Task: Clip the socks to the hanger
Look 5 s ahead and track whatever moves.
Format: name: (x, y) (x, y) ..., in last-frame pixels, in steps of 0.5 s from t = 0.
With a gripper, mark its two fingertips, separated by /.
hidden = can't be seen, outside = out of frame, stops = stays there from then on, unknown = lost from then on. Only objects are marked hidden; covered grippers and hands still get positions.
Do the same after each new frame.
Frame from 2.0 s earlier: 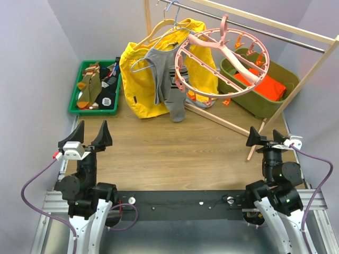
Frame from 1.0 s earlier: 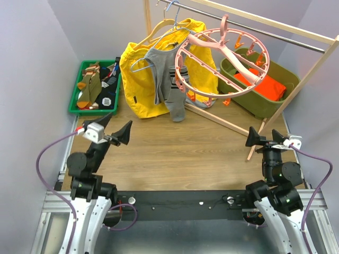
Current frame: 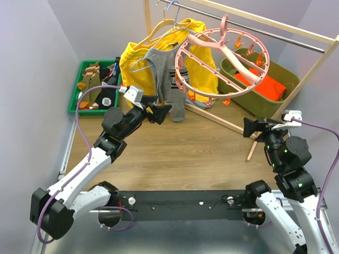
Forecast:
robot's left gripper: (159, 96)/(172, 104) (167, 91)/(180, 97) (169, 102)/(181, 109) (162, 106)/(175, 112) (162, 108)/(174, 115) (162, 108)/(174, 115) (162, 109)/(174, 115) (165, 111)/(177, 118) (200, 112)/(211, 124) (217, 104)/(229, 116) (226, 107)/(227, 108)
robot's right gripper: (246, 117)/(266, 117) (236, 122)/(254, 120) (228, 122)/(245, 114) (221, 110)/(238, 100) (218, 105)/(234, 94) (220, 101)/(229, 94) (222, 99)/(227, 95) (221, 99)/(226, 96) (223, 98)/(226, 98) (224, 99)/(227, 99) (225, 100)/(227, 100)

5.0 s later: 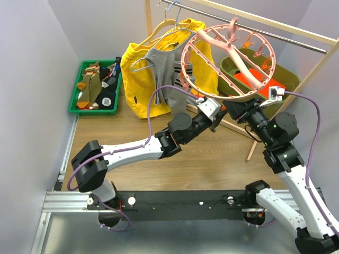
grey sock with black stripes: (181, 91) (189, 91) (178, 100) (188, 89) (179, 96) (188, 98) (187, 96) (184, 95) stops
robot's left gripper: (226, 107)/(227, 108) (227, 106)/(228, 107) (227, 107)/(228, 108) (218, 107)/(230, 119) (159, 92)/(177, 97) (94, 83)/(111, 79) (80, 75)/(91, 71) (83, 83)/(91, 80) (85, 83)/(88, 83) (85, 84)/(85, 84) (85, 74)/(85, 74)

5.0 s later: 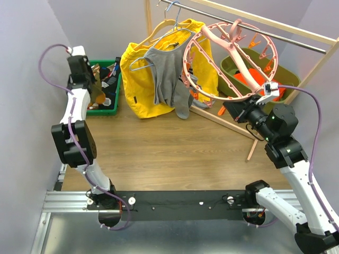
olive sock with orange toe: (95, 86) (99, 92) (101, 90) (105, 97) (101, 94) (105, 94) (105, 94) (103, 93) (101, 95) (113, 103) (160, 122)
robot's left gripper: (88, 76)/(88, 76) (97, 100)/(97, 100) (92, 66)/(92, 66) (92, 94)/(92, 94) (80, 90)/(90, 91) (95, 94)/(106, 94) (101, 102)/(111, 101) (106, 104)/(107, 103) (103, 95)/(103, 95) (109, 83)/(109, 83) (162, 117)/(162, 117)

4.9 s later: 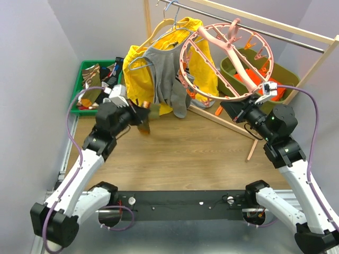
olive sock with orange toe: (147, 116) (193, 136) (200, 126) (202, 126) (206, 125) (208, 125) (211, 129) (219, 124) (217, 128) stops
robot's left gripper: (150, 110)/(150, 110) (190, 124)/(190, 124) (200, 117)/(200, 117) (203, 115)/(203, 115) (206, 114)/(206, 114) (210, 115)/(210, 115) (212, 116)/(212, 116) (199, 112)/(206, 115) (194, 106)/(204, 114) (203, 102)/(211, 112) (209, 101)/(215, 109)
robot's right gripper: (222, 102)/(222, 102) (221, 102)/(221, 102) (221, 102)/(221, 102) (220, 102)/(220, 102) (220, 102)/(220, 102) (220, 103)/(220, 103) (217, 104)/(224, 104) (222, 106)/(232, 105) (224, 113)/(235, 109) (221, 118)/(230, 111) (218, 118)/(227, 111)

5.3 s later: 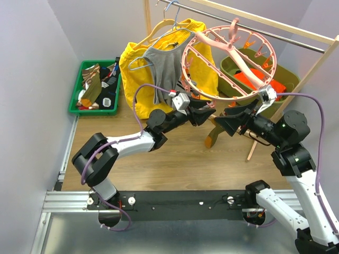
pink round clip hanger: (229, 61) (229, 61) (229, 61) (227, 62) (222, 61) (221, 61) (222, 61) (223, 60) (222, 59) (224, 60) (221, 60)
olive sock with orange toe: (217, 130) (218, 129) (219, 129) (222, 128) (226, 126) (226, 125) (226, 125) (226, 125) (226, 124) (228, 126) (229, 124)
grey sock with black stripes: (184, 99) (182, 100) (181, 101) (181, 101) (180, 101) (180, 102) (179, 102) (180, 98) (177, 99) (182, 100) (180, 105)
robot's left gripper: (211, 101)/(216, 109) (214, 100)/(218, 107) (218, 104)/(219, 106) (219, 103)/(220, 106) (222, 104)/(224, 107) (223, 104)/(225, 106) (224, 104)/(226, 106) (221, 109)/(226, 115) (221, 107)/(225, 111) (223, 108)/(223, 108) (225, 107)/(225, 107)
robot's right gripper: (215, 117)/(224, 109) (214, 115)/(222, 107) (214, 113)/(222, 106) (214, 109)/(223, 104) (216, 104)/(225, 101) (217, 101)/(224, 99) (219, 100)/(224, 99) (221, 99)/(225, 99) (221, 100)/(224, 100) (222, 100)/(226, 100) (220, 101)/(226, 101)

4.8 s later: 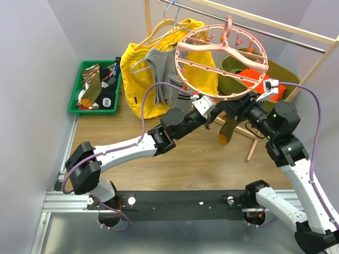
pink round clip hanger: (221, 60) (221, 60) (228, 60) (224, 59) (227, 59) (227, 59) (226, 60) (227, 61) stops
robot's left gripper: (224, 106)/(224, 106) (225, 108)/(225, 108) (225, 108)/(225, 108) (211, 105)/(221, 115) (171, 97)/(184, 102) (111, 95)/(124, 91) (91, 78)/(102, 74) (88, 80)/(98, 76) (95, 81)/(95, 81) (82, 63)/(82, 63) (92, 103)/(92, 103)

